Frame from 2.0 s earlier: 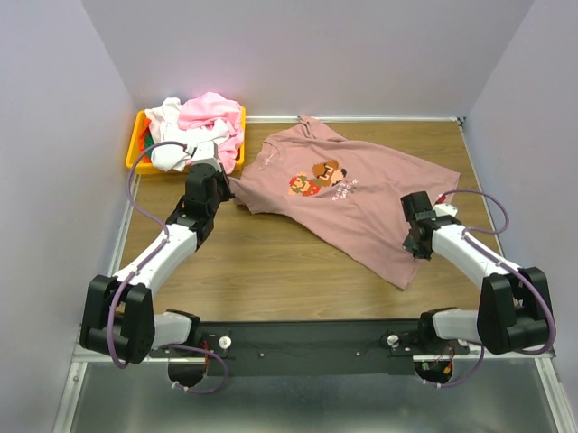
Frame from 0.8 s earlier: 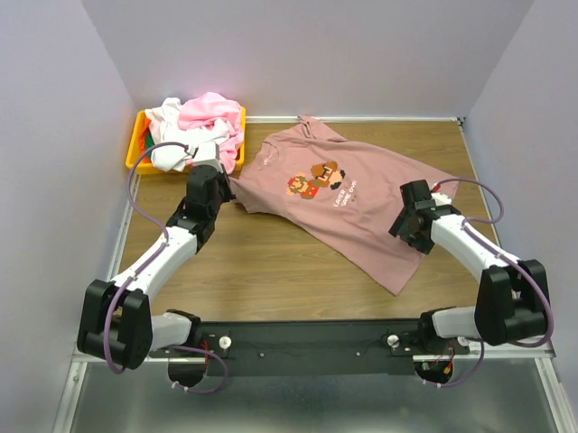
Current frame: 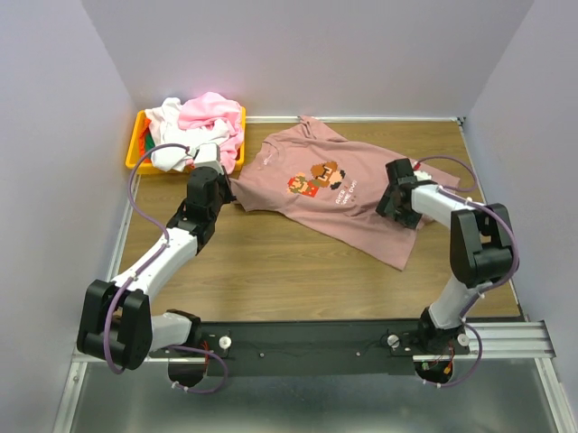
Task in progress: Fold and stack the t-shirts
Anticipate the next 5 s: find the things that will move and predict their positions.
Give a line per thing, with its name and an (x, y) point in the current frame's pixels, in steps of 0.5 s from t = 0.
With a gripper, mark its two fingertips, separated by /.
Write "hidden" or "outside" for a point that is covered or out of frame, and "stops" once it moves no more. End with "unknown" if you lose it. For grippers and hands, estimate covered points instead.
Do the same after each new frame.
dusty pink printed t-shirt: (349, 188) (343, 179) (344, 181) (345, 181) (345, 181) (345, 181) (341, 184) (332, 189) (329, 192) (330, 197) (331, 197)
robot's left gripper: (228, 181)/(228, 181) (230, 180)/(230, 180) (232, 181)/(232, 181) (235, 181)/(235, 181) (235, 181)/(235, 181) (235, 181)/(235, 181) (232, 177)/(232, 177) (220, 179)/(220, 179) (220, 193)/(220, 193) (233, 201)/(233, 201) (241, 179)/(241, 179)
robot's right gripper: (384, 215)/(406, 226) (377, 194)/(399, 203) (395, 228)/(416, 239) (398, 239)/(417, 250) (404, 241)/(417, 249) (406, 241)/(407, 241) (412, 233)/(412, 233) (422, 228)/(422, 228) (429, 234)/(429, 234) (415, 238)/(415, 238) (423, 231)/(423, 231)

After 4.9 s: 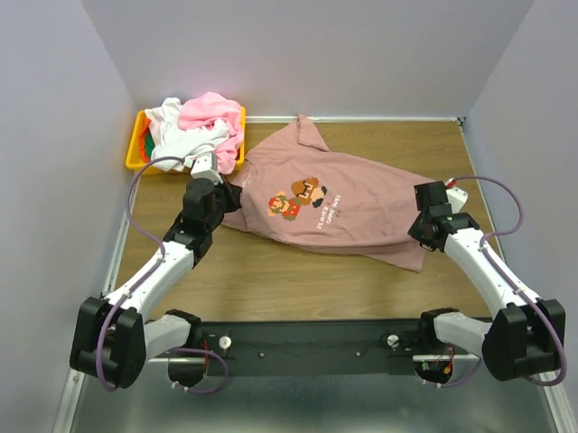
dusty pink printed t-shirt: (331, 198) (334, 196) (335, 195) (335, 195) (337, 194) (338, 192) (338, 193) (339, 193) (341, 193) (346, 205) (350, 214)
robot's left gripper: (240, 187)/(240, 187) (251, 158)/(251, 158) (259, 148)/(259, 148) (250, 154)/(275, 150) (261, 188)/(284, 185) (257, 192)/(280, 188) (253, 197)/(276, 194) (257, 183)/(281, 180) (262, 197)/(284, 195) (263, 223)/(286, 222) (259, 235)/(283, 233)
robot's right gripper: (421, 235)/(421, 235) (429, 229)/(429, 229) (432, 230)/(432, 230) (412, 209)/(437, 223) (388, 235)/(411, 249) (393, 230)/(417, 245) (402, 233)/(428, 248) (368, 212)/(394, 222) (340, 223)/(365, 229) (348, 238)/(373, 246) (357, 252)/(383, 260)

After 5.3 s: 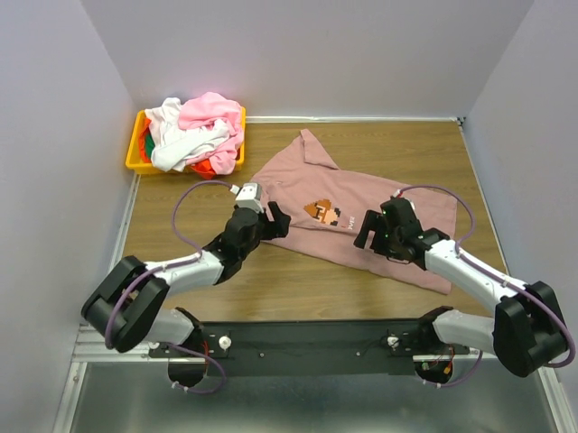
robot's left gripper: (268, 218)/(290, 216) (275, 220)/(291, 220) (278, 223)/(292, 223) (287, 219)/(288, 219) (301, 196)/(301, 196) (314, 195)/(314, 195) (322, 198)/(322, 198) (323, 199)/(328, 201) (335, 198)/(343, 201) (330, 184)/(339, 187) (302, 186)/(312, 187)

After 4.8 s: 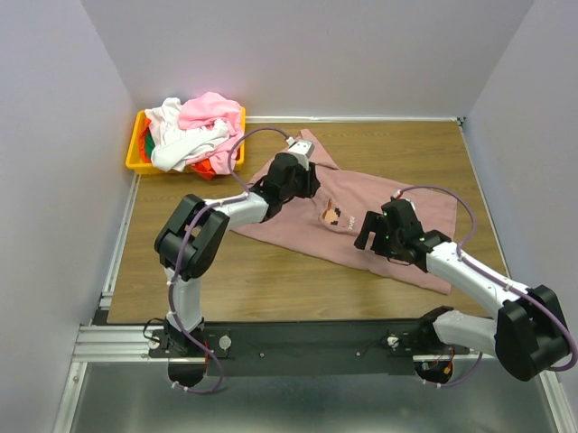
dusty pink printed t-shirt: (347, 215) (347, 215) (346, 216) (342, 220) (333, 229) (331, 239) (334, 247) stops
robot's left gripper: (311, 181)/(321, 184) (301, 185)/(311, 186) (299, 170)/(309, 171) (289, 200)/(298, 201) (276, 221)/(286, 221) (275, 237)/(285, 236) (272, 248)/(283, 247) (259, 200)/(273, 197) (255, 180)/(269, 178) (251, 180)/(265, 179) (253, 174)/(267, 173)
robot's right gripper: (356, 243)/(382, 250) (356, 243)/(382, 251) (356, 245)/(383, 252) (362, 244)/(390, 252) (367, 245)/(396, 252) (365, 248)/(394, 257) (365, 250)/(393, 261) (379, 191)/(407, 203) (409, 170)/(431, 180) (415, 183)/(431, 190) (420, 183)/(430, 188)

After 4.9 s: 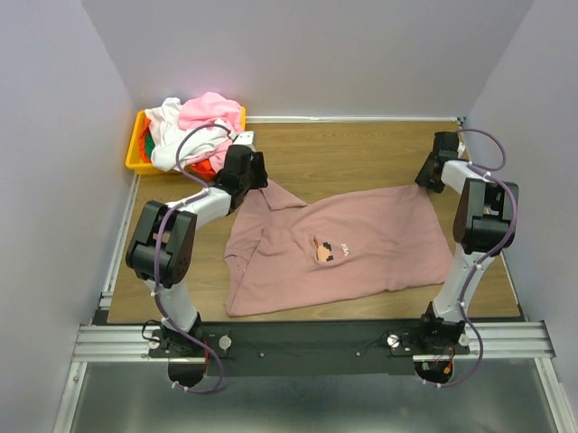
dusty pink printed t-shirt: (334, 247) (336, 246) (338, 246) (340, 245) (340, 245) (340, 245) (340, 245) (340, 245) (340, 244) (339, 232) (336, 211)
robot's left gripper: (252, 175)/(266, 174) (253, 179)/(267, 178) (257, 170)/(270, 170) (256, 169)/(267, 169) (253, 169)/(262, 169) (254, 174)/(260, 173) (255, 173)/(260, 173) (258, 172)/(258, 172) (263, 161)/(263, 161) (269, 134)/(269, 134) (261, 134)/(261, 134)
robot's right gripper: (420, 183)/(431, 188) (424, 185)/(424, 185) (438, 192)/(438, 192) (439, 193)/(439, 193) (438, 193)/(438, 193) (436, 192)/(436, 192) (435, 191)/(435, 191) (435, 190)/(435, 190) (435, 188)/(435, 188) (434, 179)/(434, 179) (434, 161)/(434, 161)

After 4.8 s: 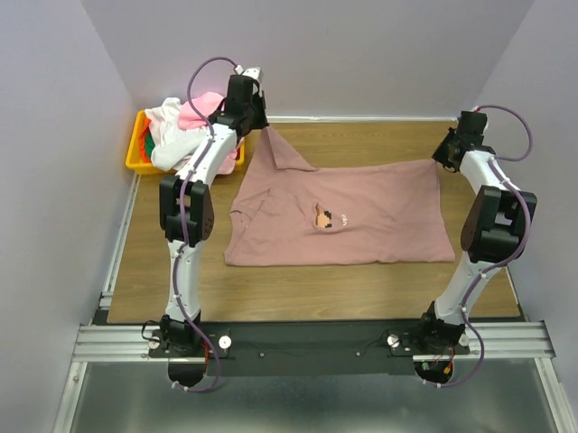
dusty pink printed t-shirt: (336, 208) (337, 216) (338, 222) stops
robot's left gripper: (265, 119)/(265, 119) (257, 150)/(257, 150) (250, 177)/(250, 177) (246, 186)/(246, 186) (244, 198)/(244, 198) (242, 212)/(242, 212) (241, 212)/(241, 212) (241, 210)/(241, 210) (241, 207)/(241, 207) stops
robot's right gripper: (437, 158)/(437, 158) (435, 173)/(435, 173) (441, 191)/(441, 191) (446, 197)/(446, 197) (447, 207)/(447, 207) (439, 201)/(460, 216) (341, 198)/(359, 199) (270, 225)/(281, 221) (269, 232)/(279, 229) (271, 228)/(275, 226) (278, 225)/(278, 225)

